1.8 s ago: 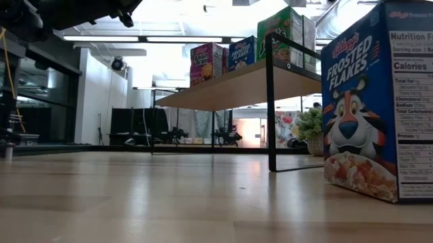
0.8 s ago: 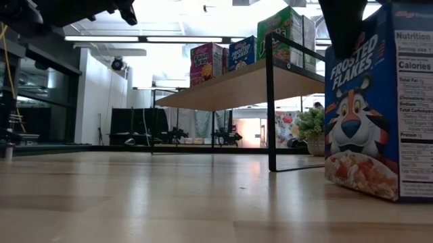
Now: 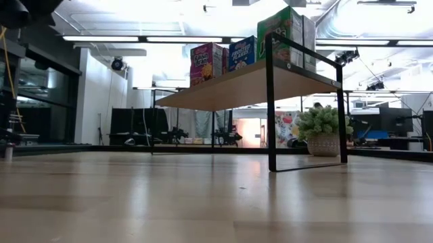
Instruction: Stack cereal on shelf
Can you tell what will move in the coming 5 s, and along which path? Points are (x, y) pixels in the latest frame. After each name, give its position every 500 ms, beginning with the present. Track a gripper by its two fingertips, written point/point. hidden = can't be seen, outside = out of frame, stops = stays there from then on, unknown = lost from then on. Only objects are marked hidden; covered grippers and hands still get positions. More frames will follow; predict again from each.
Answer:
blue Frosted Flakes cereal box: hidden (213, 25) (231, 43) (233, 46) (234, 48) (233, 50) stops
robot's left gripper: outside outside outside outside outside outside outside outside outside (122, 9)/(122, 9) (88, 27)/(88, 27)
robot's right gripper: outside outside/(224, 4) (230, 22)/(237, 27) (236, 31)/(243, 35) (232, 29)/(242, 35) (225, 27)/(235, 33) (224, 11)/(233, 19) outside outside outside outside

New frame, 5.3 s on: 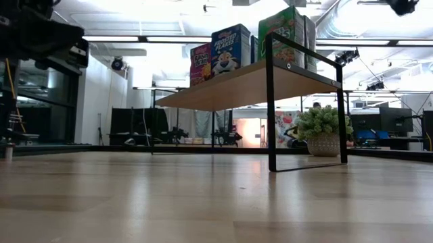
robot's right gripper: outside (359, 24)/(359, 24) (339, 27)/(339, 27) (336, 39)/(336, 39) (346, 46)/(346, 46) (354, 50)/(354, 50) (354, 51)/(354, 51) (353, 50)/(353, 50) (346, 55)/(346, 55) stops

